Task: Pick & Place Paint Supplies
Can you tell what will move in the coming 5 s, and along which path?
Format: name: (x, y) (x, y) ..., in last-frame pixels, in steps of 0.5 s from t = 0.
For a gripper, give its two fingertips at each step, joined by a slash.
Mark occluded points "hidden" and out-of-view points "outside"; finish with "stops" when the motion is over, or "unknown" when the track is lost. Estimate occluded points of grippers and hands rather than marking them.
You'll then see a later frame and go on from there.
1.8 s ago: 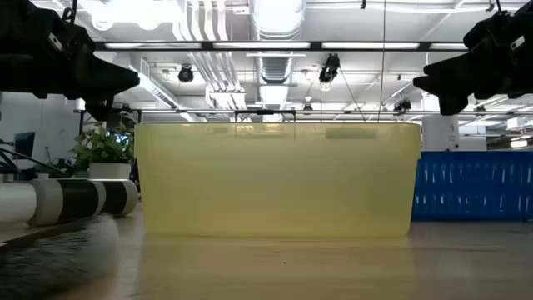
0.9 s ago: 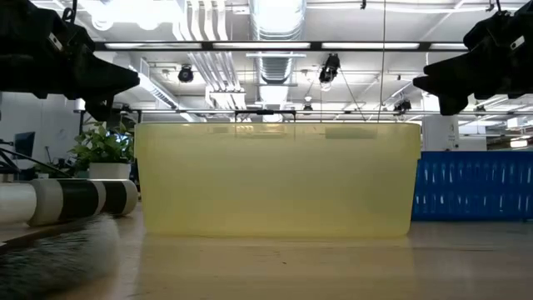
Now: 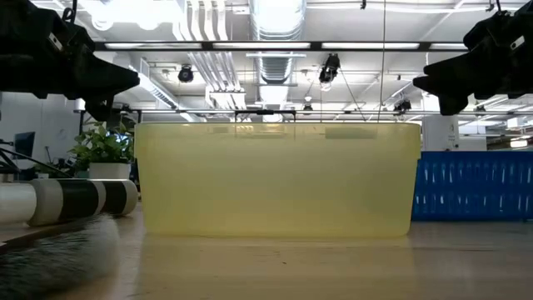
robot's left gripper: (140, 82)/(138, 78) (140, 82)/(138, 78) (140, 83)/(138, 78) (141, 83)/(139, 78) (139, 50)/(137, 42) outside outside outside outside outside outside
robot's right gripper: (423, 72)/(413, 82) (423, 63)/(413, 73) outside/(420, 13) outside outside outside outside outside outside outside outside

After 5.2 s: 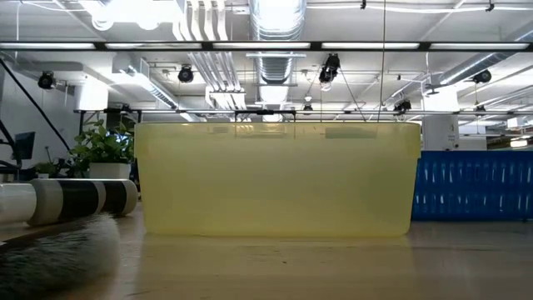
robot's right gripper: outside (457, 257)/outside outside outside outside outside outside outside outside outside outside

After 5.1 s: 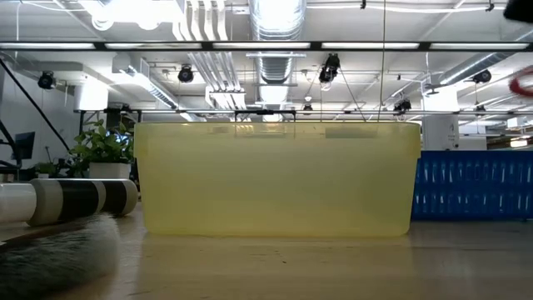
red-handled scissors: (530, 84) (516, 33) (525, 83) (527, 122) (523, 148) hidden hidden hidden hidden hidden hidden
robot's left gripper: outside outside outside outside outside outside outside (170, 71)/(176, 53) (186, 132)/(190, 129) (197, 161)/(190, 163) (206, 176)/(196, 178)
robot's right gripper: outside outside (526, 75)/(526, 75) (509, 126)/(509, 126) (492, 118)/(510, 123) (421, 12)/(430, 39) outside outside outside outside outside

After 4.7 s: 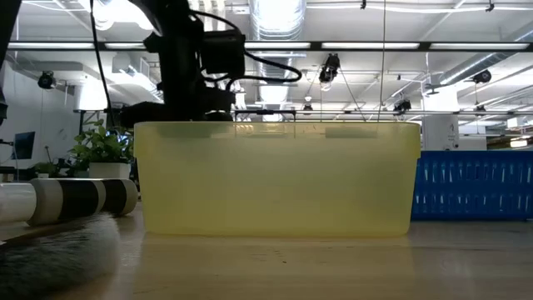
robot's left gripper: (196, 172)/(186, 174) (209, 175)/(199, 178) (204, 185)/(194, 189) (201, 192)/(190, 195) (202, 201)/(191, 204) (186, 206)/(185, 207) (152, 191)/(152, 191) (153, 174)/(153, 174) (154, 197)/(153, 197) (156, 200)/(151, 201) (149, 211)/(148, 211)

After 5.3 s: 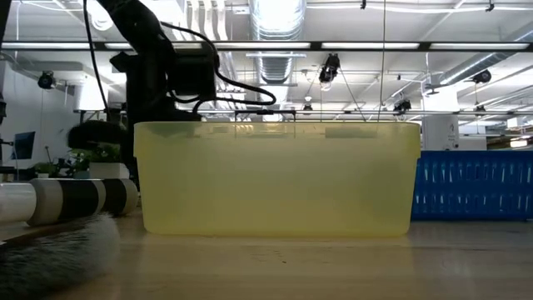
robot's left gripper: (145, 201)/(144, 202) (150, 175)/(150, 175) (151, 170)/(151, 170) (154, 162)/(154, 162) (155, 156)/(155, 156) (157, 156)/(157, 156) (163, 155)/(162, 155) (179, 150)/(179, 150) (196, 144)/(196, 144) (197, 144)/(197, 144) (196, 159)/(190, 161)
robot's right gripper: outside outside outside outside outside outside outside outside/(309, 13) (309, 23)/(311, 45) (292, 75)/(296, 93) (294, 41)/(296, 61)

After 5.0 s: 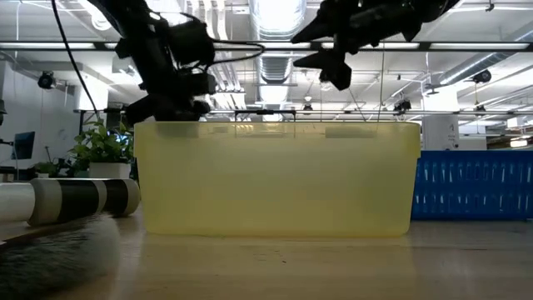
robot's left gripper: (197, 157)/(191, 158) (203, 179)/(194, 182) (197, 190)/(185, 193) (202, 195)/(187, 199) (197, 203)/(191, 205) (194, 197)/(189, 198) (185, 193)/(181, 194) (199, 173)/(196, 174) (204, 180)/(190, 183) (197, 196)/(185, 199) (189, 204)/(182, 205)

